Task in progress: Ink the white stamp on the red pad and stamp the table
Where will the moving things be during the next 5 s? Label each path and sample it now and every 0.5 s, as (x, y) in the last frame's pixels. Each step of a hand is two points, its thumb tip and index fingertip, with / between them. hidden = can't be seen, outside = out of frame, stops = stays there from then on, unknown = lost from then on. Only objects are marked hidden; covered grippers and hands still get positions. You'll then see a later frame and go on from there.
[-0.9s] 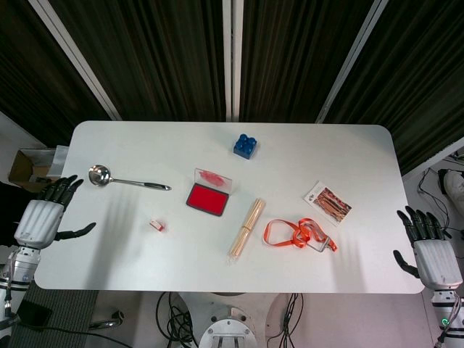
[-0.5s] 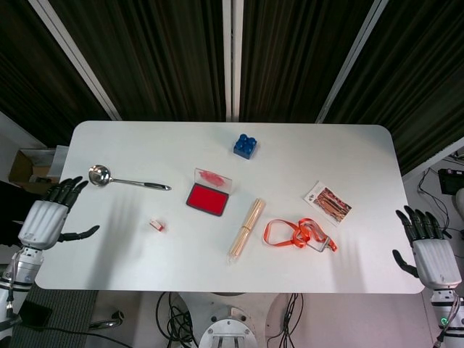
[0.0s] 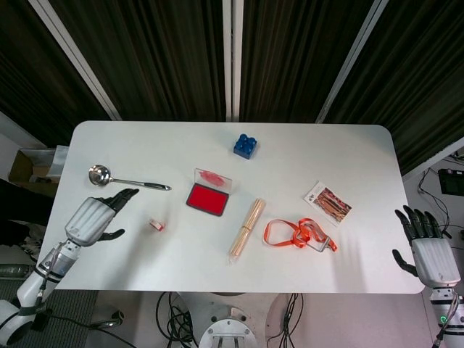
small white stamp: (157, 225) (157, 225) (157, 225) (157, 225) (157, 225) (157, 225) (157, 225) (157, 221) (172, 204) (190, 195) (201, 193)
left robot hand: (124, 231)/(138, 191) (156, 238)/(178, 211) (152, 233)/(167, 214) (152, 230)/(165, 215) (154, 229)/(164, 216) (154, 228)/(163, 217) (155, 228)/(162, 217) (156, 225)/(162, 215) (172, 209)/(176, 198) (189, 200)/(195, 189) (201, 198)/(205, 188)

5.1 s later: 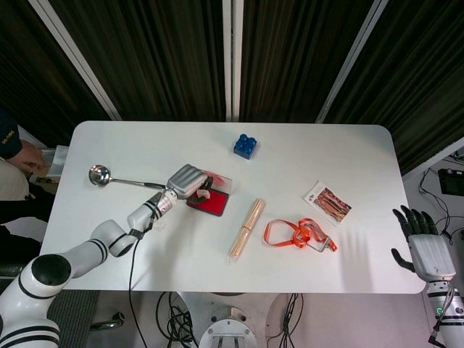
small white stamp: (203, 193) (204, 196) (204, 195) (186, 201) (159, 218) (154, 224) (154, 224) (157, 222) (155, 224) (153, 227) (154, 228)
left robot hand: (203, 198)/(207, 188) (204, 202)/(209, 191) (204, 199)/(207, 190) (185, 206)/(189, 196) (158, 223)/(161, 213) (153, 229)/(156, 219) (153, 230)/(157, 219) (151, 229)/(160, 215) (149, 230)/(158, 216) (142, 228)/(151, 214) (122, 217)/(132, 198)

